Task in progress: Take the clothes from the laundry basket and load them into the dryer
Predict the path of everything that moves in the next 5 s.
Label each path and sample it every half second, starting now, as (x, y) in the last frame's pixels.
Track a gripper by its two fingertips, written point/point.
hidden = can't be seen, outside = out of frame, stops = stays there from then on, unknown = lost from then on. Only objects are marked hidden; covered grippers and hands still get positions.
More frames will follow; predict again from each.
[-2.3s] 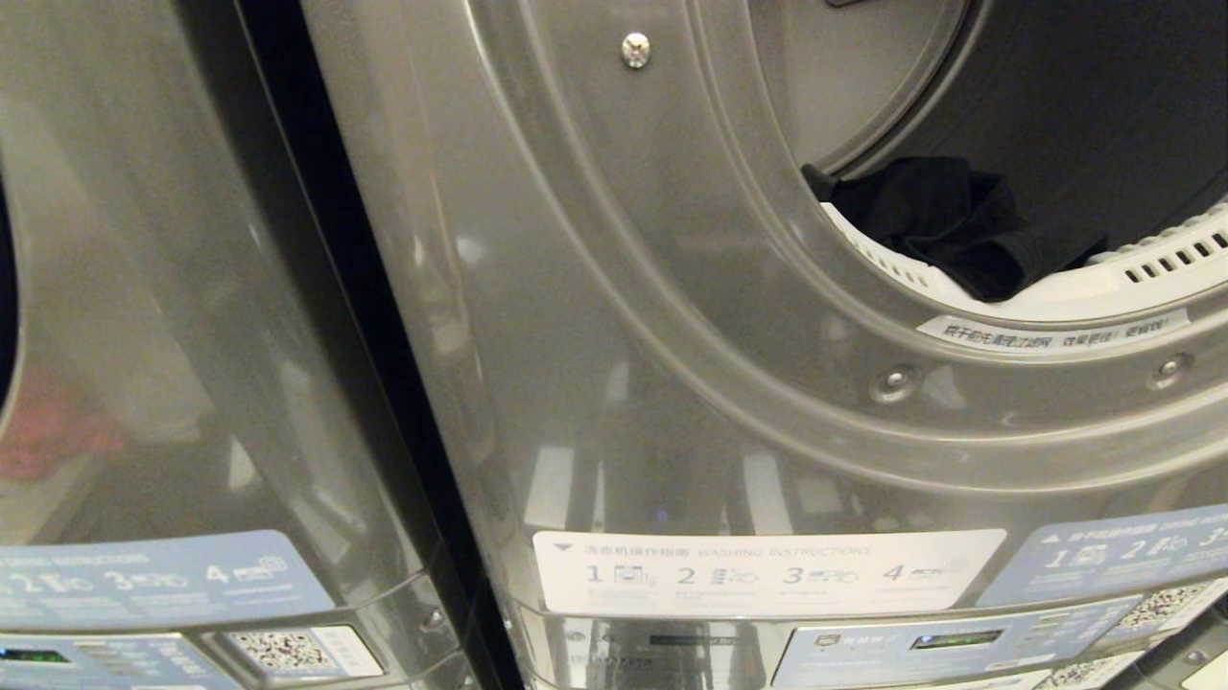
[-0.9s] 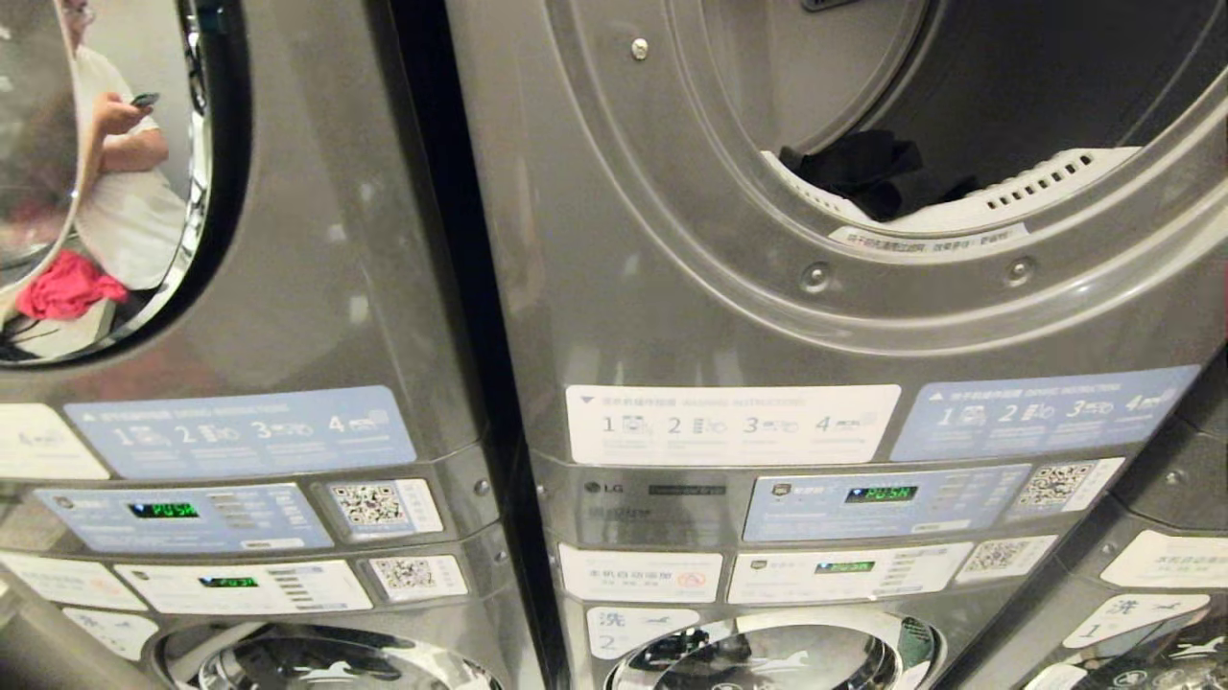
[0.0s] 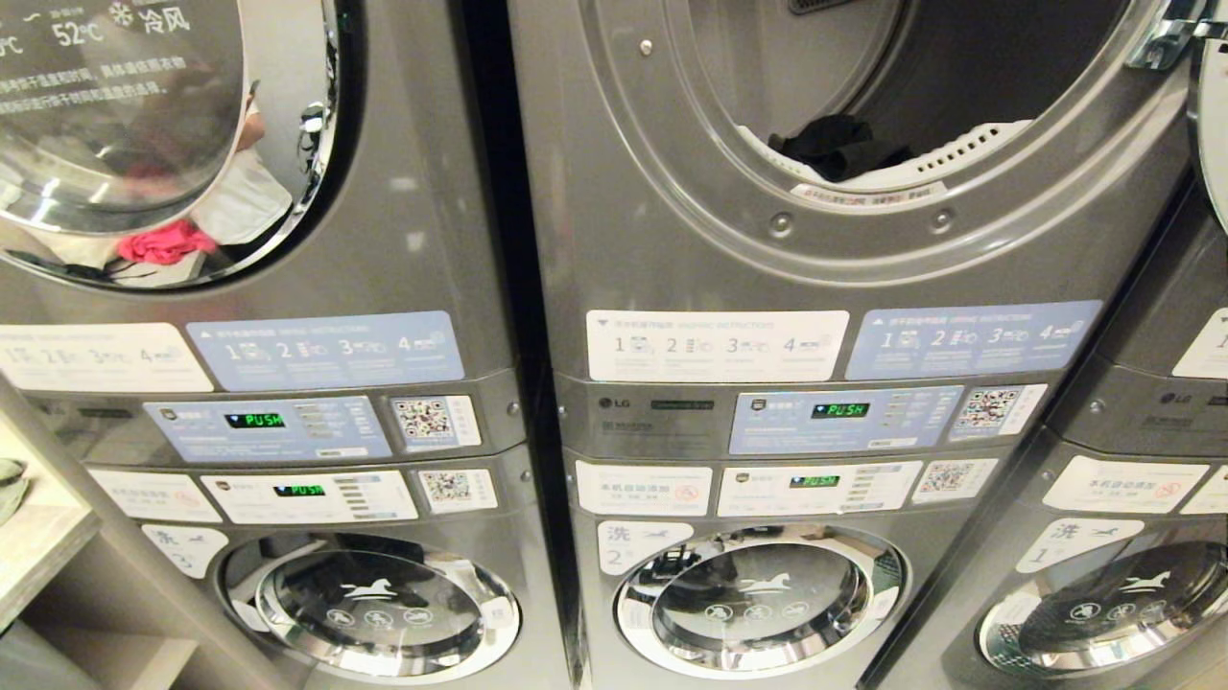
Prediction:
round glass dryer door: (1215, 125) (1206, 131) (1163, 141) (1109, 144) (1057, 148) (999, 148) (947, 143) (916, 137) (909, 132) (891, 123) (875, 115)

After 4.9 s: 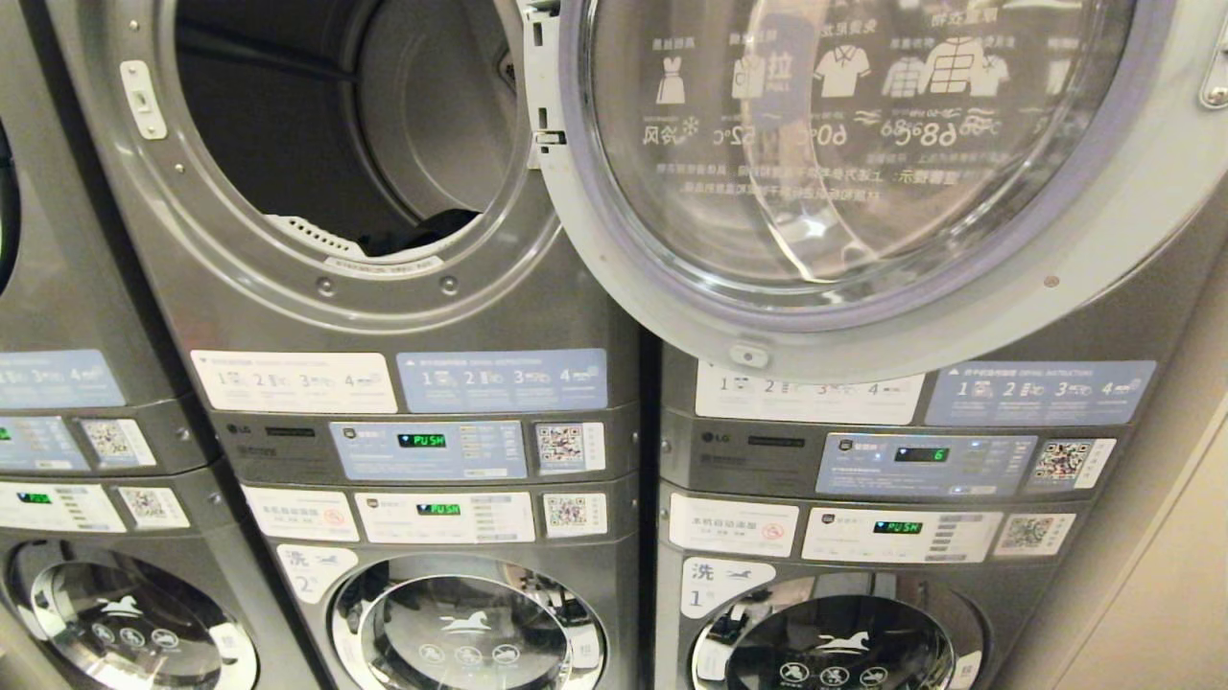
round glass dryer door: (875, 115) (875, 115) (875, 115) (883, 124) (881, 142) (838, 171) (415, 189) (258, 165) (254, 132) (261, 114) (267, 107)
robot's right gripper: outside outside (1145, 212)/(1149, 214) (1137, 215)/(1140, 217) (1088, 219)/(1089, 220) (977, 230)/(974, 230) (563, 153)/(567, 155) (58, 213)/(70, 213) (357, 216)/(364, 217) (796, 271)/(799, 271) (1112, 482)/(1117, 482)

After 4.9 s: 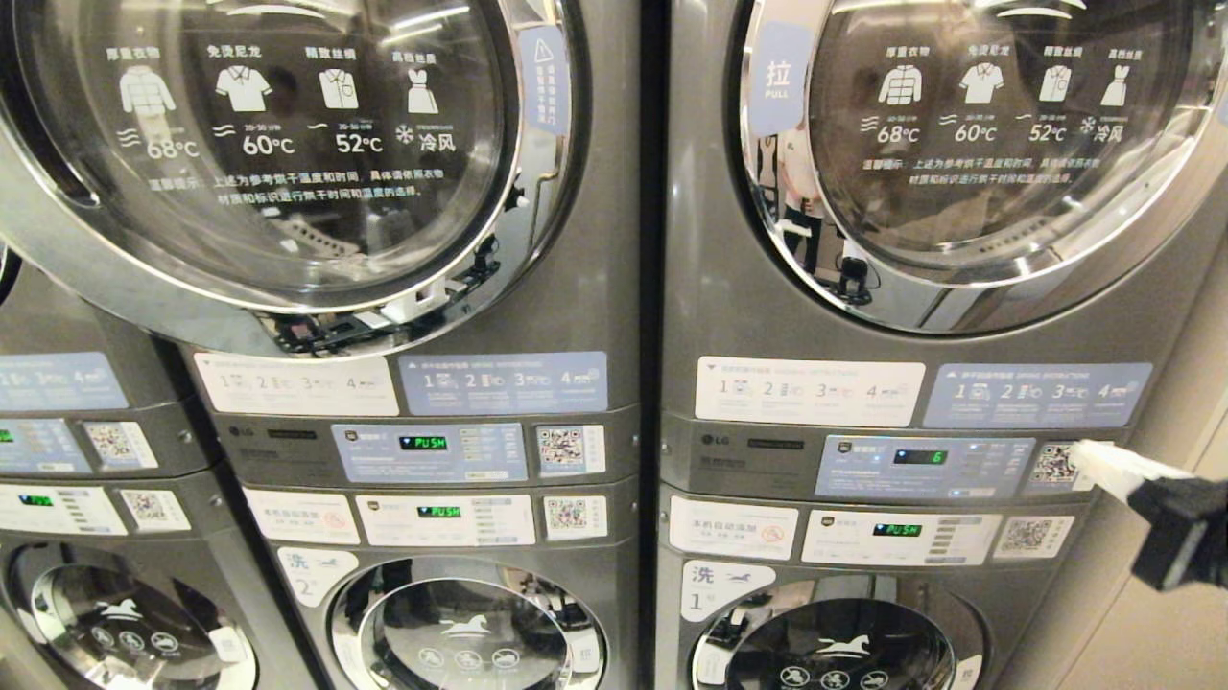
round glass dryer door: (267, 107) (269, 103) (269, 103) (269, 103) (269, 103) (274, 103) (328, 103) (423, 103) (522, 103) (534, 103) (495, 110)
robot's right gripper: (1085, 447)/(1089, 447) (1200, 678)/(1206, 677) outside outside stops

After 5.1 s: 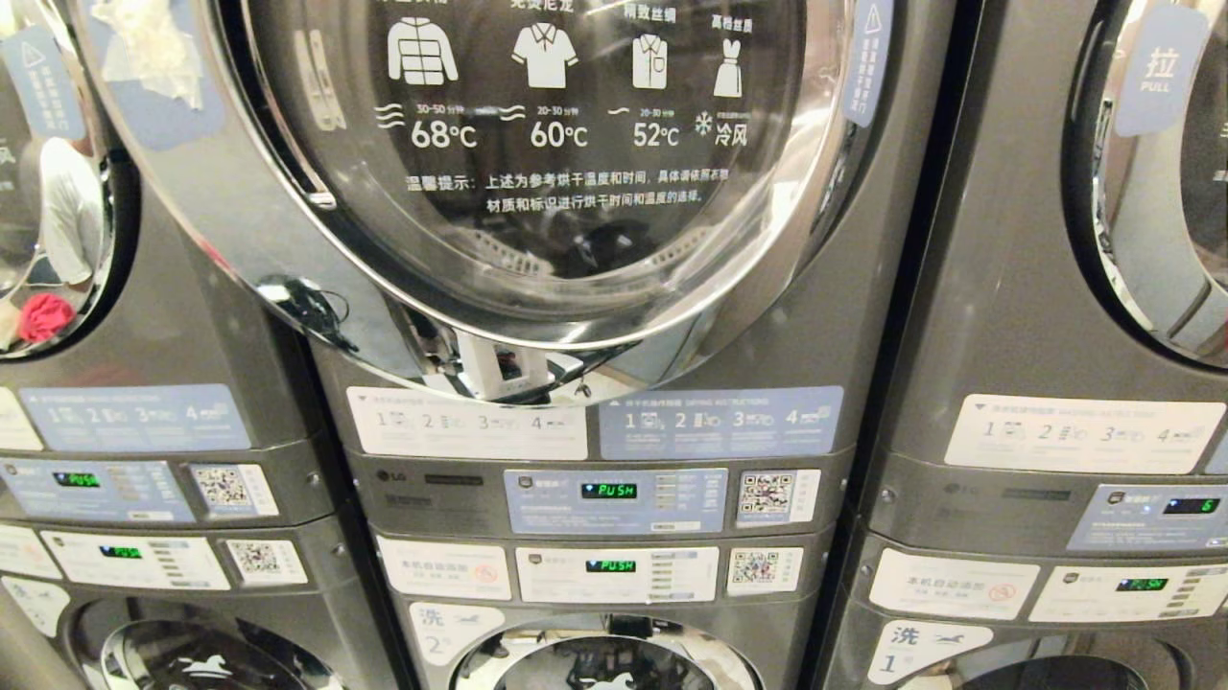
round glass dryer door: (489, 111) (441, 134) (441, 134) (441, 134) (465, 129) (489, 124) (514, 119) (533, 117) (553, 116) stops
robot's left gripper: outside outside outside outside outside outside (153, 15)/(158, 15) (243, 35)/(247, 34) (289, 83)/(293, 83) (308, 99)/(311, 99) outside

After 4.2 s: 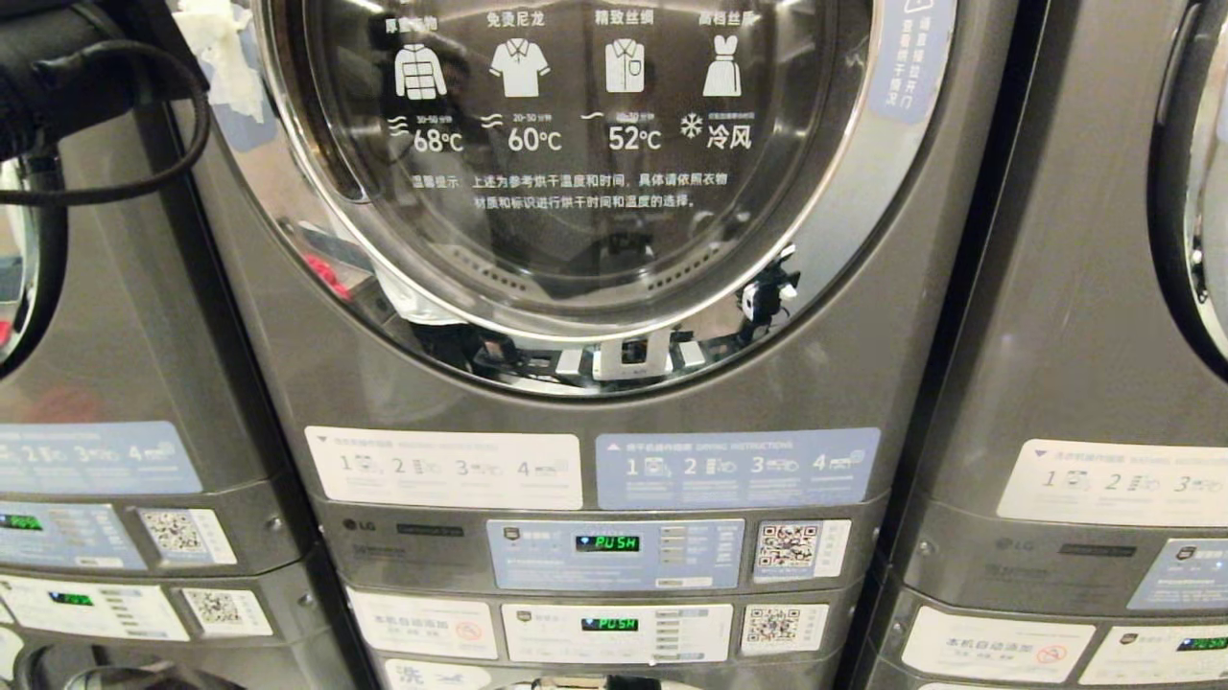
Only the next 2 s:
robot's left gripper: (302, 100)/(306, 100) (271, 53)/(275, 53) outside outside outside

